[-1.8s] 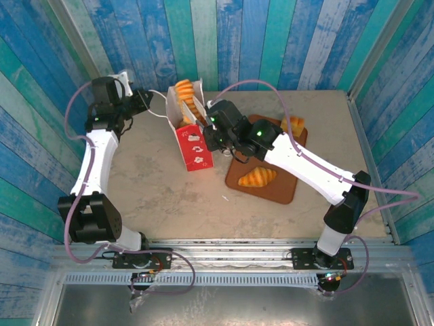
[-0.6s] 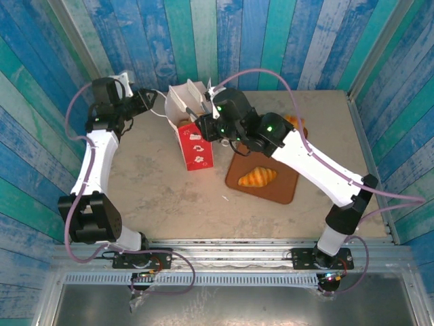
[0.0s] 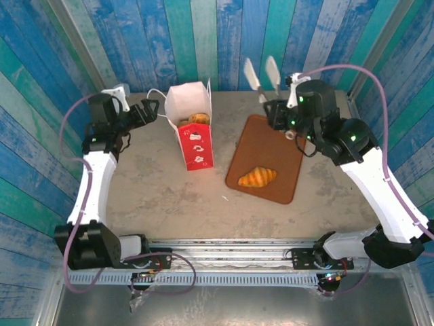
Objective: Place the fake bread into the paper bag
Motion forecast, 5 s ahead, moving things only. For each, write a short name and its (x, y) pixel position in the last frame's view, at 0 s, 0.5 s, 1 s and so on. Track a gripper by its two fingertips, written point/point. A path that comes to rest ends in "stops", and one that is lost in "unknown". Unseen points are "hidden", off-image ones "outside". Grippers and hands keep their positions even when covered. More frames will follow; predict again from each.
square bread loaf: hidden hidden (292, 126) (292, 125) (292, 124) (293, 126) (294, 124) (288, 108) (260, 78) (213, 64) (184, 75)
serving tongs: (273, 97) (299, 116) (319, 131) (315, 132) (313, 133) (311, 137) (311, 135) (308, 125) (288, 104) (248, 92) (219, 98)
robot's left gripper: (138, 109)/(158, 102) (136, 122)/(157, 116) (136, 123)/(157, 116) (136, 123)/(157, 117) (136, 125)/(157, 118) (135, 125)/(156, 119) (133, 123)/(155, 116) (132, 114)/(151, 104) (144, 102)/(155, 95) (148, 98)/(149, 98) (146, 100)/(146, 100)
robot's right gripper: (264, 105)/(279, 105) (314, 138)/(327, 142) (314, 134)/(324, 139) (311, 135)/(319, 140) (310, 135)/(316, 140) (307, 142)/(310, 145) (310, 140)/(313, 143) (309, 133)/(312, 136) (293, 110)/(295, 112) (248, 100)/(251, 100) (214, 110)/(217, 110)

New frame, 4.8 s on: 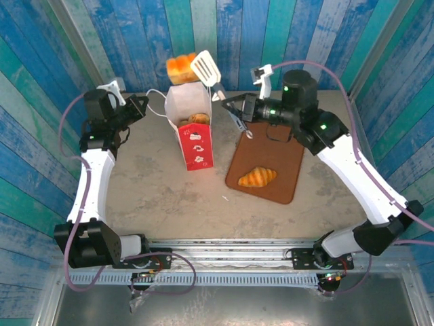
square bread loaf: (184, 69) (185, 85) (187, 101) (188, 116) (189, 126) stops
serving tongs: (220, 93) (218, 104) (217, 116) (215, 125) (214, 125) (218, 109) (271, 129) (285, 149) (290, 170) (291, 180) (288, 175)
robot's left gripper: (147, 99)/(147, 98) (145, 103)/(145, 103) (144, 104)/(144, 104) (144, 104)/(144, 104) (144, 104)/(144, 104) (141, 107)/(152, 101) (134, 115)/(152, 108) (139, 137)/(156, 129) stops
robot's right gripper: (223, 103)/(226, 103) (215, 117)/(218, 117) (216, 130)/(219, 131) (214, 131)/(220, 132) (213, 131)/(220, 132) (219, 117)/(225, 117) (273, 129)/(282, 130) (282, 173)/(290, 174) (290, 188)/(297, 191) (284, 187)/(290, 191) (277, 179)/(284, 181)

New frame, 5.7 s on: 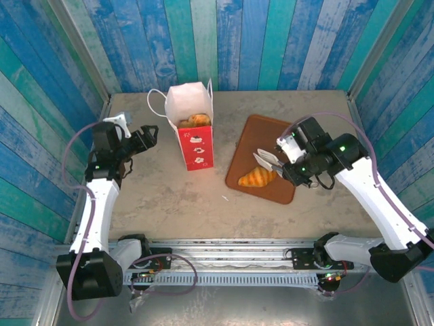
croissant: (257, 177) (257, 177) (257, 177) (257, 177) (257, 177) (257, 177) (257, 177) (256, 176) (256, 174) (261, 148) (246, 93)
serving tongs: (283, 168) (281, 172) (279, 175) (273, 179) (271, 180) (272, 182) (271, 182) (269, 183) (269, 182) (276, 164) (267, 126)
robot's left gripper: (139, 135)/(157, 128) (136, 132)/(155, 125) (136, 131)/(155, 124) (137, 132)/(156, 126) (137, 133)/(156, 126) (137, 133)/(156, 126) (137, 133)/(156, 126) (138, 133)/(157, 127) (137, 133)/(156, 127) (136, 129)/(154, 122) (136, 112)/(152, 103)
robot's right gripper: (284, 176)/(291, 171) (277, 178)/(285, 177) (273, 178)/(281, 183) (267, 180)/(276, 188) (264, 181)/(275, 190) (266, 182)/(276, 191) (266, 183)/(277, 191) (265, 184)/(276, 192) (266, 185)/(270, 187) (273, 172)/(277, 174) (268, 134)/(272, 134)

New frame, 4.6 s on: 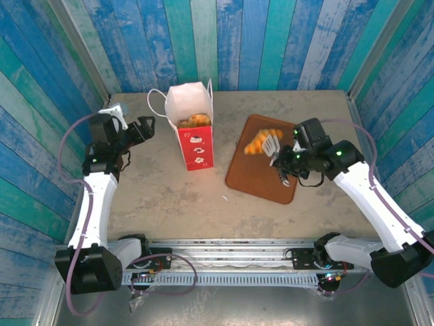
croissant: (262, 141) (242, 81) (194, 59) (192, 77) (190, 96) (189, 106) (188, 110) stops
serving tongs: (278, 160) (264, 117) (222, 97) (215, 109) (209, 120) (206, 123) (206, 120) (217, 110) (250, 115) (270, 156) (274, 180)
robot's left gripper: (135, 127)/(154, 119) (138, 106)/(153, 98) (149, 99)/(154, 96) (149, 98)/(149, 98) (148, 101)/(149, 101) (149, 102)/(149, 102) (149, 102)/(149, 102) (145, 105)/(154, 100) (138, 105)/(155, 95) (136, 142)/(153, 133) (145, 165)/(158, 152)
robot's right gripper: (275, 164)/(278, 166) (263, 125)/(268, 125) (223, 107)/(227, 105) (208, 119)/(212, 117) (205, 132)/(209, 131) (204, 130)/(212, 129) (202, 128)/(213, 126) (205, 116)/(216, 114) (248, 123)/(259, 122) (266, 166)/(277, 165) (271, 185)/(281, 186)

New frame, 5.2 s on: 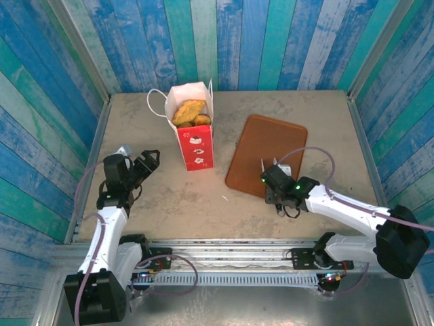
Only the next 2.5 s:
serving tongs: (274, 186) (274, 195) stops
robot's left gripper: (145, 165)/(158, 152) (144, 165)/(157, 151) (139, 158)/(153, 144) (112, 148)/(130, 133) (109, 157)/(128, 143) (122, 155)/(143, 147)
robot's right gripper: (269, 192)/(280, 192) (268, 202)/(281, 203) (270, 186)/(295, 187) (307, 151)/(335, 158) (305, 151)/(330, 155) (299, 149)/(324, 150)

